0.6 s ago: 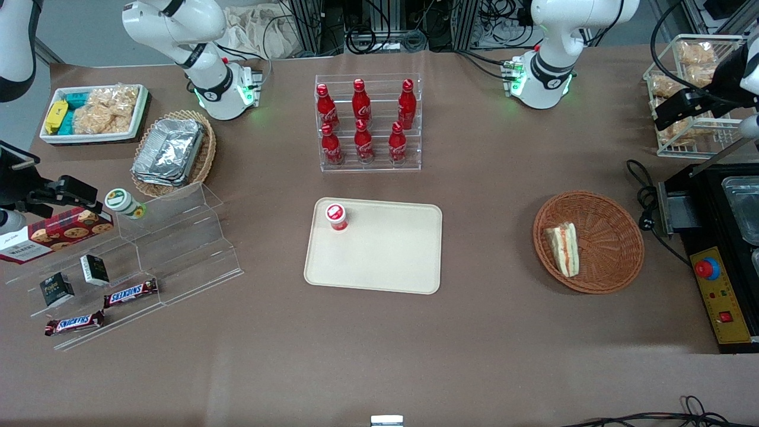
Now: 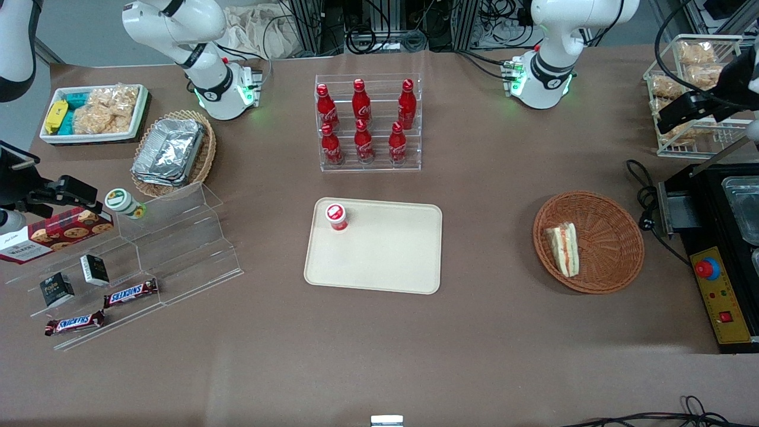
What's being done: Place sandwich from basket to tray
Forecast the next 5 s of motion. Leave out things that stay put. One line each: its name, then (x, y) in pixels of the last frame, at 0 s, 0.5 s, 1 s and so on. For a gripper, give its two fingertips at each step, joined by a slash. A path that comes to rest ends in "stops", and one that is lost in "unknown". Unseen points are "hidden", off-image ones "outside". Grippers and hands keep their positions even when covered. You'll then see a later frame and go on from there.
wrapped triangular sandwich: (563, 249) (563, 249) (563, 249) (563, 249) (563, 249) (570, 246) (593, 220) (565, 160) (483, 175) (447, 221) hidden
gripper: (663, 135)/(713, 124) (642, 175)/(686, 164) (585, 227)/(620, 215) (558, 242)/(589, 232) (551, 245)/(576, 237) (571, 238)/(579, 237) (596, 203)/(603, 202) (566, 136)/(574, 135) (464, 149)/(471, 147) (426, 223)/(431, 221) (416, 251)/(420, 248)

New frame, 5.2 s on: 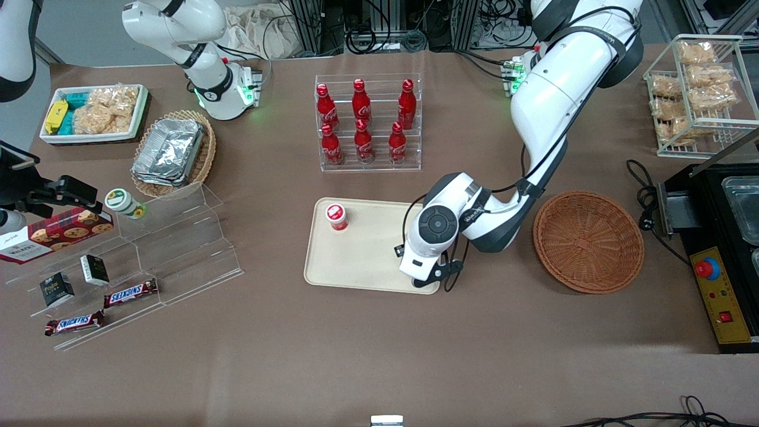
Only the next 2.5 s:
gripper: (416, 253)/(422, 251) (412, 266)/(438, 252) (479, 257)/(511, 232) (554, 222)/(592, 200) (626, 188)/(671, 174) (663, 164)/(710, 153)

